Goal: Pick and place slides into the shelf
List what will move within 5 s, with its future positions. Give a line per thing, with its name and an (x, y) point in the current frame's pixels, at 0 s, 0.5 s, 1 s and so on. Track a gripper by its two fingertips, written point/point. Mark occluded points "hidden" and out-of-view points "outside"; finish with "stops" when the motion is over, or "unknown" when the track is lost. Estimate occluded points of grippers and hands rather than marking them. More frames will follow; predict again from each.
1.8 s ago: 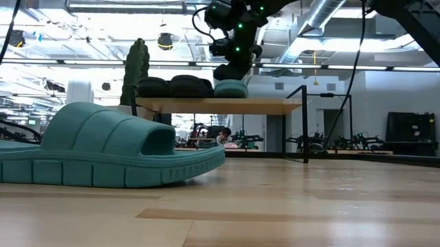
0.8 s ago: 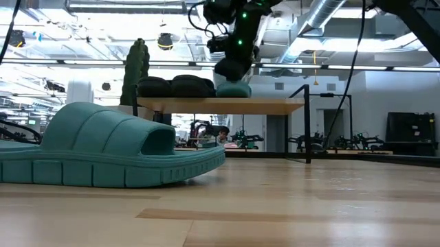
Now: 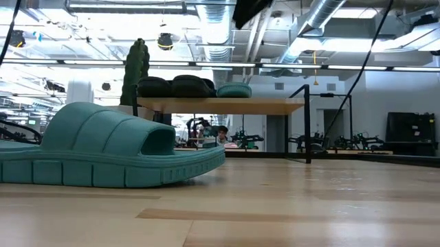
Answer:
robot's left gripper: outside (97, 9)/(97, 9) (68, 18)/(67, 18) (98, 65)/(98, 66) (122, 78)/(121, 78) (107, 71)/(107, 72) (102, 62)/(102, 63) (102, 65)/(102, 65) (111, 66)/(111, 66) (111, 67)/(111, 67) (108, 68)/(108, 68)
robot's right gripper: (235, 20)/(237, 26) outside outside outside outside outside (288, 39)/(294, 47) (243, 78)/(241, 88) (218, 185)/(212, 185) (195, 177)/(193, 178) (191, 168)/(197, 165)

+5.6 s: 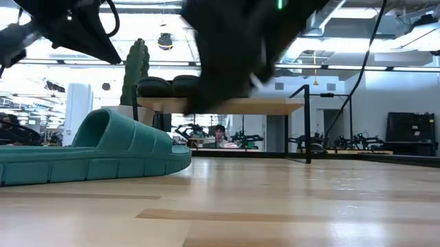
teal slide sandal: (86, 154) (86, 154) (86, 154) (86, 154) (97, 153) (126, 152) (155, 151) (166, 150) (166, 149) (166, 152) (168, 153)
robot's left gripper: (119, 64)/(119, 64) (113, 28)/(113, 28) (69, 7)/(68, 7) (69, 6)/(69, 6) (70, 6)/(69, 6) (66, 6)/(66, 6) (66, 6)/(66, 6) (66, 5)/(66, 5) (66, 9)/(65, 9) stops
robot's right gripper: (185, 112)/(194, 110) outside/(112, 4) (57, 33)/(72, 47) (43, 65)/(61, 79) (88, 111)/(104, 119) (159, 119)/(170, 118) (187, 121)/(195, 118) (245, 132)/(236, 126) (227, 132)/(218, 126) (229, 166)/(218, 162) (222, 194)/(211, 192)

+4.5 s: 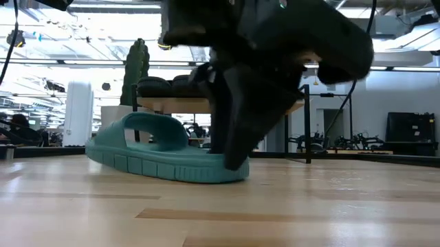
teal slide sandal: (166, 152) (168, 153) (168, 153) (166, 152) (191, 152) (216, 151) (232, 140) (234, 111) (268, 57) (245, 9) (232, 0)
robot's left gripper: (65, 9)/(65, 9) (63, 8)/(63, 8) (62, 8)/(62, 8) (58, 8)/(58, 8) (56, 7)/(56, 7) (55, 7)/(55, 7) stops
robot's right gripper: (229, 166)/(218, 162) (222, 194)/(211, 192) (228, 192)/(218, 191) (215, 188)/(209, 180) (212, 182)/(211, 181) (229, 176)/(229, 176) (310, 155)/(310, 155) (312, 83)/(312, 83) outside outside outside

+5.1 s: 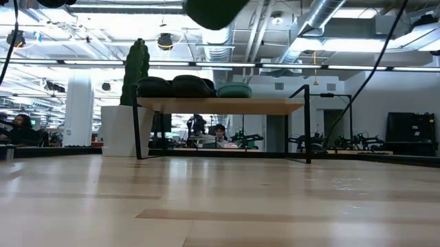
teal slide sandal: (230, 0) (241, 46) (249, 89) (248, 125) (250, 139) (251, 139) (255, 140) (262, 143) (268, 146) stops
robot's right gripper: outside outside (252, 8)/(252, 8) (250, 2)/(250, 2) outside (326, 61)/(326, 61) (282, 95)/(281, 92) (259, 105)/(257, 97) (265, 152)/(262, 135) (260, 155)/(258, 141) (284, 148)/(283, 135)

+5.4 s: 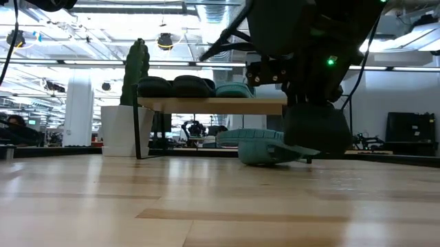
teal slide sandal: (268, 145) (260, 143) (258, 142) (258, 142) (258, 142) (268, 141) (277, 110) (289, 47) (315, 56) (327, 100) (313, 110)
robot's right gripper: (287, 142)/(287, 130) (308, 131)/(308, 118) (301, 134)/(297, 117) (299, 136)/(295, 117) (297, 140)/(295, 124) (300, 139)/(300, 136) (331, 100)/(330, 98) outside outside (377, 68)/(372, 76) (348, 86)/(342, 87)

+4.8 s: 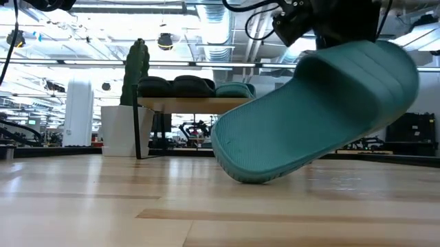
teal slide sandal: (318, 108) (305, 112) (292, 115) (283, 144) (281, 153) stops
robot's right gripper: (364, 78)/(357, 84) (340, 88)/(336, 88) (333, 88)/(329, 90) (329, 91)/(327, 89) (312, 87)/(313, 91) (263, 70)/(262, 76) (220, 148)/(228, 152) (214, 180)/(223, 183) (206, 147)/(216, 154) (233, 146)/(240, 148) (225, 150)/(231, 151)

